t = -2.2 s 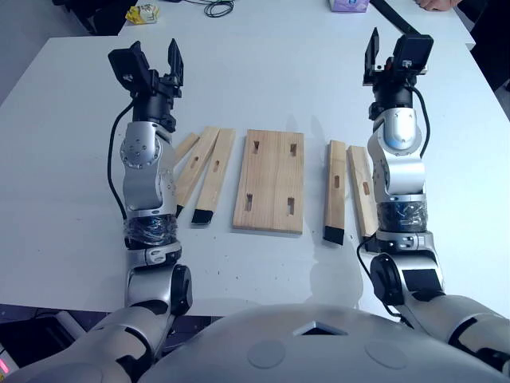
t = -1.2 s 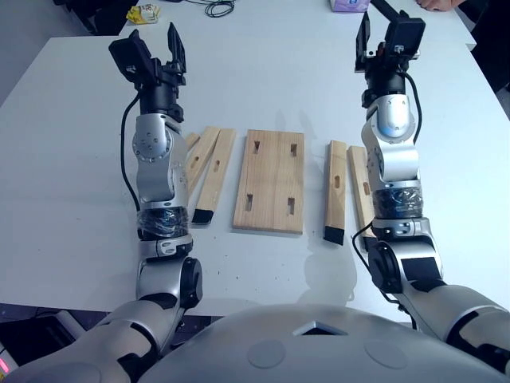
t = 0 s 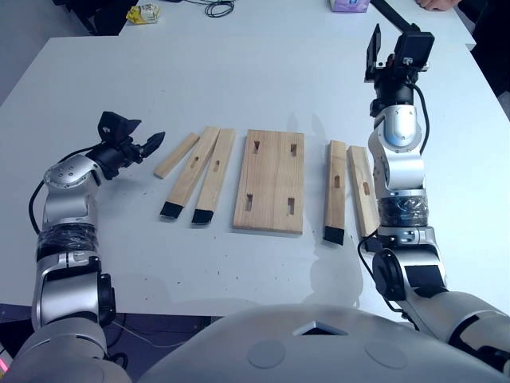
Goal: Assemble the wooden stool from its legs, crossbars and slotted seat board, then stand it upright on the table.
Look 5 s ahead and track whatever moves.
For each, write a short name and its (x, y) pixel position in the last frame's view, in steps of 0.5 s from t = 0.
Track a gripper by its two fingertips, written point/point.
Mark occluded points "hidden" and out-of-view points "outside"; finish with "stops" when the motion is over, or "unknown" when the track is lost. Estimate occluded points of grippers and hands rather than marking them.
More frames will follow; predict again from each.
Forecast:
plain wooden crossbar: (177, 156) (177, 156) (177, 156) (190, 123) (212, 68) (244, 43) (280, 71) (292, 99) (293, 105) (312, 114) (343, 129)
left gripper: (141, 120)/(165, 132) (151, 134)/(169, 145) (160, 148)/(174, 158) (177, 126)/(188, 134) (199, 80)/(210, 87) (228, 61)/(238, 71) (260, 89)/(268, 103) (271, 112)/(278, 129) (273, 117)/(280, 133) (259, 115)/(269, 130) (235, 112)/(248, 123)
right gripper: (378, 23)/(414, 24) (379, 28)/(415, 30) (381, 34)/(416, 37) (360, 37)/(388, 36) (323, 38)/(341, 30) (299, 56)/(305, 40) (292, 82)/(289, 61) (285, 90)/(280, 73) (283, 98)/(280, 86) (302, 110)/(300, 98) (332, 130)/(330, 117)

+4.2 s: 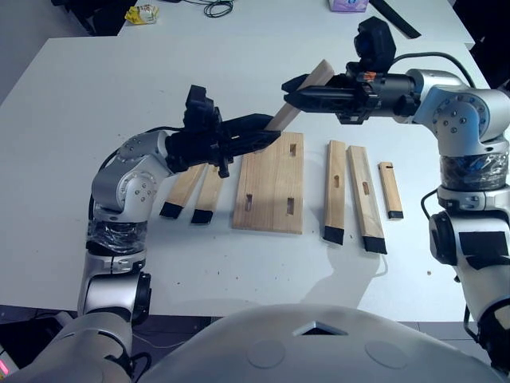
plain wooden crossbar: (293, 105) (325, 120) (356, 135) (375, 147) (376, 155) (378, 163) (379, 168) (380, 168) (381, 168) (377, 169) (371, 161)
wooden leg with black tip: (367, 199) (367, 199) (367, 199) (367, 199) (367, 199) (367, 199) (367, 199) (368, 199) (369, 200) (365, 200) (360, 191)
left gripper: (274, 117)/(281, 133) (250, 114)/(261, 127) (225, 111)/(240, 121) (208, 110)/(225, 117) (201, 111)/(219, 117) (195, 112)/(213, 117) (192, 114)/(210, 118) stops
right gripper: (284, 97)/(281, 86) (314, 118)/(312, 106) (344, 138)/(342, 125) (363, 153)/(361, 140) (365, 160)/(362, 147) (367, 167)/(363, 155) (369, 172)/(365, 160) (369, 172)/(365, 160) (370, 172)/(366, 160) (366, 172)/(363, 160) (359, 162)/(359, 150)

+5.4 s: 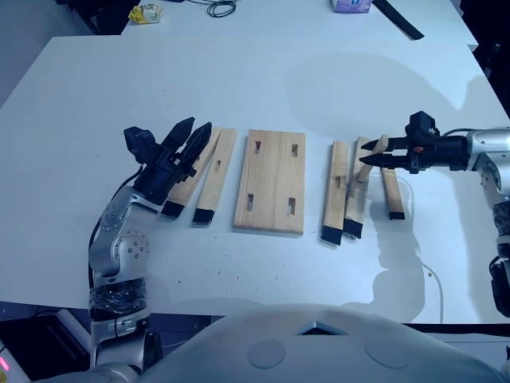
plain wooden crossbar: (372, 159) (375, 163) (376, 167) (372, 171) (371, 171) (374, 171) (376, 171) (378, 170) (380, 170) (378, 169) (375, 168)
left gripper: (194, 117)/(211, 122) (194, 116)/(211, 122) (193, 115)/(210, 121) (190, 114)/(207, 119) (188, 114)/(205, 119) (193, 115)/(209, 121) (194, 116)/(210, 121) (193, 116)/(209, 121) (192, 117)/(208, 120) (183, 126)/(199, 129) (173, 135)/(190, 137)
right gripper: (359, 159)/(361, 147) (361, 163)/(363, 151) (362, 170)/(365, 157) (359, 185)/(366, 167) (357, 181)/(365, 158) (334, 155)/(344, 130) (332, 135)/(343, 110) (344, 118)/(357, 95) (357, 101)/(370, 81) (351, 147)/(362, 125) (346, 192)/(355, 170)

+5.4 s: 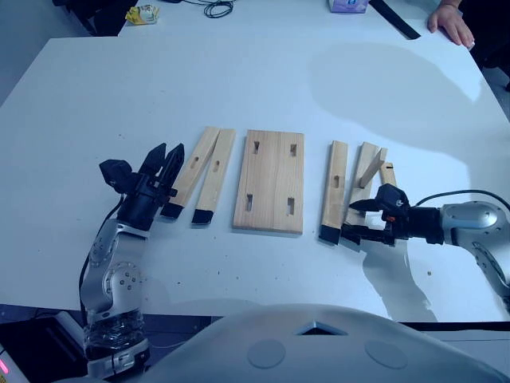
plain wooden crossbar: (373, 168) (376, 159) (379, 150) (383, 143) (384, 136) (383, 137) (381, 137) (379, 138) (376, 140) (384, 119) (388, 60)
wooden leg with black tip: (360, 192) (364, 183) (367, 173) (365, 168) (363, 163) (363, 163) (364, 163) (363, 164) (362, 164) (368, 144) (352, 83)
left gripper: (166, 143)/(182, 144) (166, 148)/(182, 149) (166, 156)/(182, 156) (166, 156)/(182, 156) (167, 148)/(184, 148) (171, 154)/(188, 153) (174, 160)/(191, 157) (173, 159)/(191, 156) (170, 155)/(187, 152) (164, 126)/(180, 123) (185, 71)/(200, 70)
right gripper: (341, 228)/(349, 206) (355, 215)/(365, 195) (367, 202)/(381, 184) (359, 187)/(380, 176) (357, 177)/(379, 170) (358, 175)/(380, 166) (360, 172)/(381, 163) (360, 174)/(381, 165) (359, 179)/(380, 172) (363, 159)/(384, 156) (348, 107)/(368, 107)

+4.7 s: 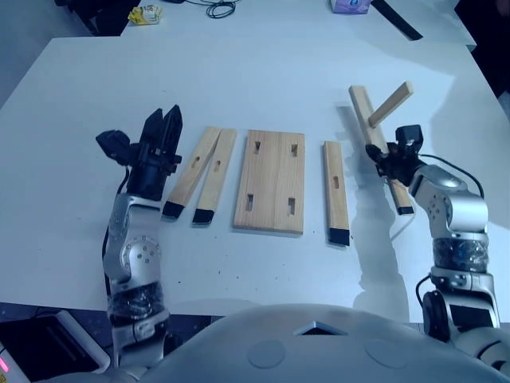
plain wooden crossbar: (390, 105) (386, 30) (357, 2) (344, 6) (339, 40) (336, 36) (340, 40) (340, 49) (339, 53) (338, 54) (332, 55)
wooden leg with black tip: (372, 130) (339, 52) (323, 34) (296, 52) (263, 92) (263, 84) (265, 86) (270, 96) (272, 101) (271, 102) (267, 104)
left gripper: (161, 109)/(177, 105) (202, 45)/(216, 46) (245, 36)/(253, 32) (271, 51)/(278, 50) (277, 62)/(276, 71) (275, 77)/(279, 83) (277, 77)/(281, 84) (273, 71)/(276, 79) (271, 73)/(274, 83) (273, 81)/(276, 91) (272, 83)/(274, 92)
right gripper: (366, 145)/(387, 143) (335, 82)/(355, 84) (326, 73)/(344, 59) (316, 99)/(328, 73) (304, 137)/(309, 112) (304, 132)/(311, 105) (305, 135)/(311, 109) (306, 141)/(312, 115) (306, 144)/(312, 119) (305, 145)/(311, 120) (303, 145)/(308, 120)

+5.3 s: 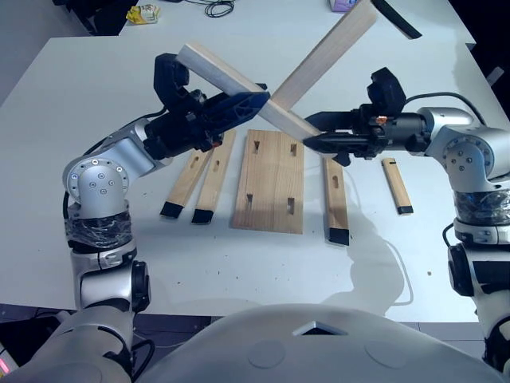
plain wooden crossbar: (324, 54) (296, 100) (279, 137) (266, 150) (260, 161) (263, 159) (267, 152) (274, 154) (280, 163) (278, 170) (277, 162)
wooden leg with black tip: (265, 106) (244, 126) (226, 143) (212, 150) (206, 160) (211, 159) (217, 153) (224, 153) (231, 159) (229, 166) (229, 164)
slotted wooden seat board: (271, 181) (271, 181) (271, 181) (271, 181) (271, 181) (274, 177) (277, 171) (279, 167) (280, 168) (275, 172) (274, 166)
left gripper: (267, 85)/(270, 94) (248, 108)/(252, 123) (235, 127)/(236, 148) (224, 135)/(223, 158) (218, 146)/(218, 168) (222, 144)/(221, 165) (227, 139)/(226, 160) (235, 140)/(235, 162) (242, 147)/(242, 170) (241, 155)/(241, 177) (241, 152)/(243, 174)
right gripper: (302, 141)/(304, 119) (323, 155)/(323, 125) (361, 140)/(371, 114) (375, 129)/(391, 105) (375, 129)/(392, 107) (372, 131)/(389, 110) (370, 133)/(386, 113) (365, 139)/(382, 119) (359, 146)/(375, 127) (353, 150)/(369, 133) (352, 147)/(368, 131)

